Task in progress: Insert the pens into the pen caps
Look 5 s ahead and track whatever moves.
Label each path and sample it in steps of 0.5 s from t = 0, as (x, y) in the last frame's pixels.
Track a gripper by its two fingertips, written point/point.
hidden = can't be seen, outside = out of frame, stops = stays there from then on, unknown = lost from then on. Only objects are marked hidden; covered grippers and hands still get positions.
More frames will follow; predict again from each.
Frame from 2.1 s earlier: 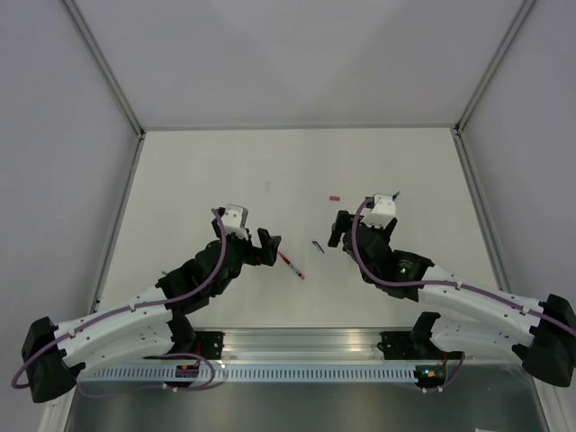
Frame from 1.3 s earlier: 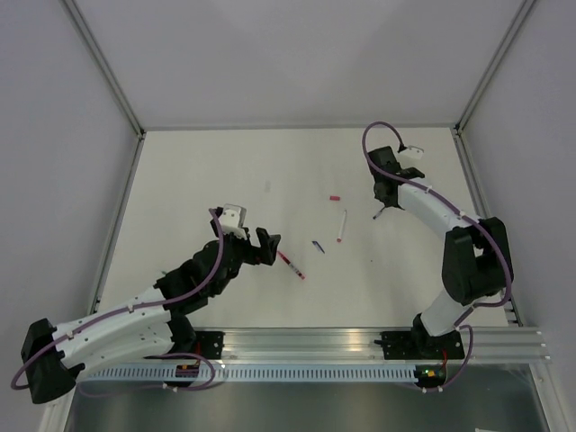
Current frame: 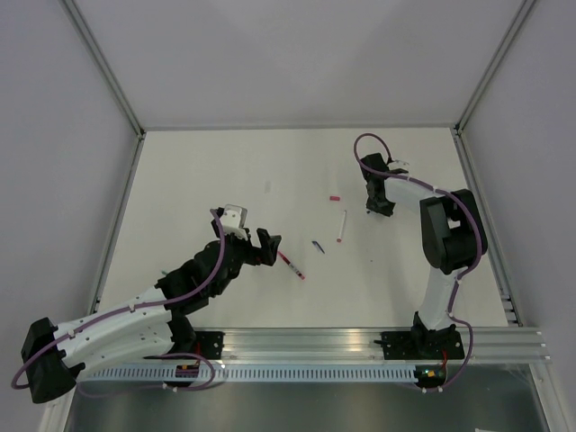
blue pen: (383, 203) (383, 202) (383, 202) (383, 202) (382, 208) (366, 215) (349, 221) (351, 226) (350, 229) (348, 229) (326, 225)
robot's left gripper: (250, 229)/(279, 236) (251, 229)/(279, 236) (251, 230)/(280, 236) (251, 229)/(280, 236) (257, 230)/(284, 238) (287, 244)/(305, 259) (319, 250)/(324, 268) (346, 243)/(348, 259) (352, 247)/(354, 257) (355, 253)/(355, 254) (340, 249)/(340, 249)
robot's right gripper: (380, 211)/(387, 214) (379, 200)/(389, 205) (377, 197)/(386, 203) (378, 203)/(387, 207) (383, 205)/(383, 205) (353, 202)/(353, 202) (351, 226)/(351, 226) (351, 230)/(351, 230) (350, 232)/(350, 232) (349, 233)/(349, 233) (349, 228)/(359, 218)

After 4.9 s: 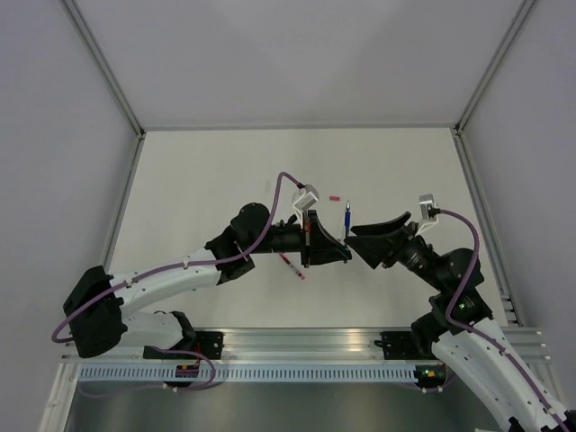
blue pen: (347, 231) (271, 208) (248, 231) (250, 240) (244, 240) (242, 240) (270, 254) (287, 269) (293, 272) (299, 265) (301, 262)
blue pen cap: hidden (318, 247) (318, 247) (318, 247) (318, 247) (318, 247) hidden (293, 213) (297, 221) (300, 228) (299, 231)
robot's left gripper: (351, 254)/(351, 254) (281, 228)/(281, 228) (259, 251)/(259, 251) (260, 255)/(260, 255) (256, 253)/(256, 253) (256, 253)/(256, 253) (279, 269)/(279, 269) (295, 288)/(295, 288) (299, 290)/(299, 290) (306, 284)/(306, 284) (308, 282)/(308, 282)
robot's right gripper: (346, 236)/(352, 227) (341, 214)/(355, 208) (320, 239)/(328, 236) (310, 241)/(317, 236) (314, 244)/(321, 239) (316, 245)/(317, 244) (308, 211)/(309, 211) (294, 197)/(295, 197) (296, 214)/(296, 214) (300, 222)/(300, 222) (299, 226)/(300, 225)

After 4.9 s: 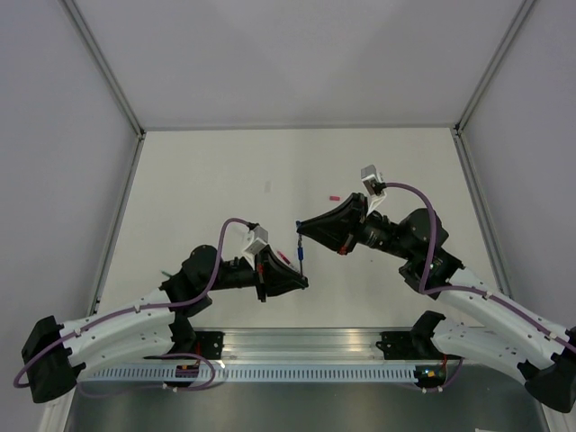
blue pen: (301, 262) (302, 261) (304, 261) (303, 253) (291, 237) (279, 220) (278, 227) (287, 247) (293, 255) (302, 246) (343, 243)
blue pen cap: (299, 230) (300, 233) (302, 237) (302, 231) (285, 215) (268, 200) (269, 206) (284, 228) (292, 237) (300, 229) hidden
robot's left gripper: (308, 281)/(308, 281) (309, 280)/(309, 280) (310, 280)/(310, 280) (310, 274)/(310, 274) (308, 276)/(308, 276) (301, 245)/(301, 245) (294, 240)/(294, 240) (296, 267)/(296, 267) (299, 273)/(299, 273) (294, 260)/(304, 282) (263, 247)/(288, 260)
robot's right gripper: (299, 225)/(299, 225) (300, 228)/(301, 228) (302, 235)/(302, 234) (306, 231)/(306, 230) (307, 235)/(307, 235) (298, 273)/(298, 273) (306, 267)/(310, 255) (294, 246)/(303, 222) (282, 233)/(286, 225) (291, 225)/(291, 225) (341, 214)/(341, 214)

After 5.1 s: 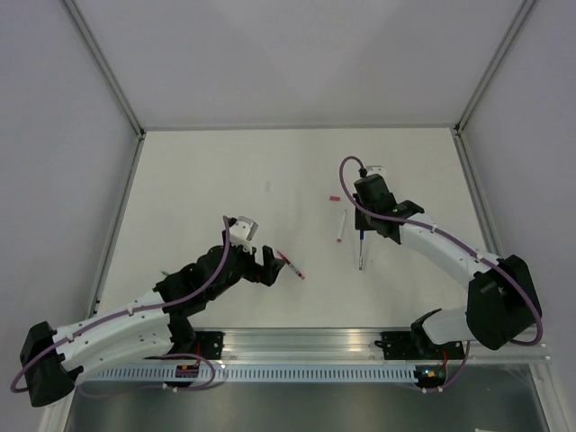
blue pen: (361, 246) (374, 253) stops
red pen: (291, 265) (291, 265) (291, 265) (291, 265) (291, 265) (289, 265) hidden (282, 255) (271, 258) stops
robot's left gripper: (258, 249)/(283, 260) (248, 253)/(275, 254) (244, 253)/(271, 246) (225, 242)/(246, 225) (208, 236)/(228, 221) (205, 240)/(226, 226) (233, 250)/(249, 243) (260, 247)/(269, 244) (267, 248)/(271, 247) stops
robot's right gripper: (361, 220)/(361, 220) (378, 232)/(380, 232) (372, 229)/(382, 230) (302, 246)/(313, 239) (288, 271)/(296, 263) (289, 270)/(294, 266) (297, 266)/(297, 266) (288, 259)/(288, 259) (275, 263)/(275, 263) (271, 264)/(272, 264) (266, 269)/(270, 265)

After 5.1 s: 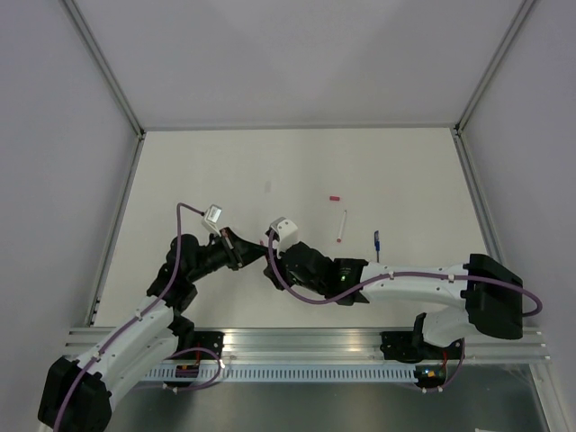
red pen: (270, 260) (281, 257) (311, 245) (326, 239) (327, 242) (327, 242) (323, 244) (303, 258) (285, 261) (274, 253) (271, 249)
clear pen cap: (237, 230) hidden hidden hidden (237, 230) (237, 230) (238, 232) (261, 220) (263, 218) (258, 219) (257, 220)
robot's left gripper: (268, 249)/(268, 249) (261, 250)/(272, 248) (250, 237)/(267, 219) (236, 236)/(248, 220) (231, 243)/(241, 230) (233, 239)/(240, 229) (237, 233)/(237, 233) (265, 219)/(265, 219) (261, 216)/(261, 216) (258, 220)/(258, 220) (258, 221)/(258, 221)
robot's right gripper: (265, 270)/(270, 267) (274, 270)/(274, 270) (315, 244)/(315, 244) (324, 249)/(324, 249) (324, 251)/(324, 251) (324, 251)/(324, 251) (321, 254)/(321, 254) (301, 270)/(301, 270) (278, 274)/(278, 274) (271, 265)/(271, 265) (267, 263)/(267, 263)

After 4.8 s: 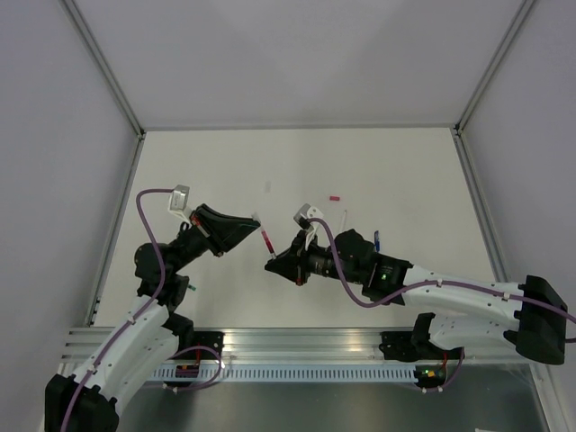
robot's left gripper: (258, 221)/(258, 221) (259, 219)/(259, 219) (260, 217)/(260, 217) (260, 216)/(260, 216) (260, 218)/(260, 218) (259, 220)/(259, 220) (260, 220)/(260, 220) (260, 219)/(260, 219) (260, 226)/(260, 226) (261, 230)/(260, 239) (259, 220)/(261, 234)

